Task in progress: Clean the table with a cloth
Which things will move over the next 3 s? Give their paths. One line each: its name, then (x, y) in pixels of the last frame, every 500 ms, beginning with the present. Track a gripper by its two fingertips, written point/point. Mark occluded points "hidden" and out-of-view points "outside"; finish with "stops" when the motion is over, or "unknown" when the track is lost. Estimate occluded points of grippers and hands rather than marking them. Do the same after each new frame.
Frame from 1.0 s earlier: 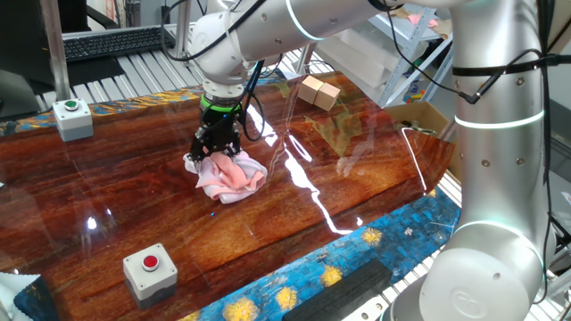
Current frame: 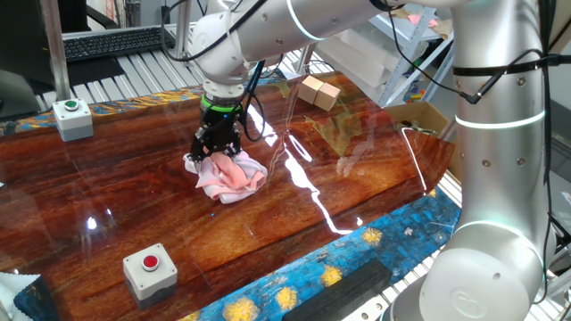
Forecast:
gripper: (199, 171)/(226, 166) (198, 167)/(222, 162) (203, 167)/(225, 163) (200, 165)/(223, 160) (202, 164)/(225, 158) (209, 162)/(224, 156) (215, 159)/(217, 158)

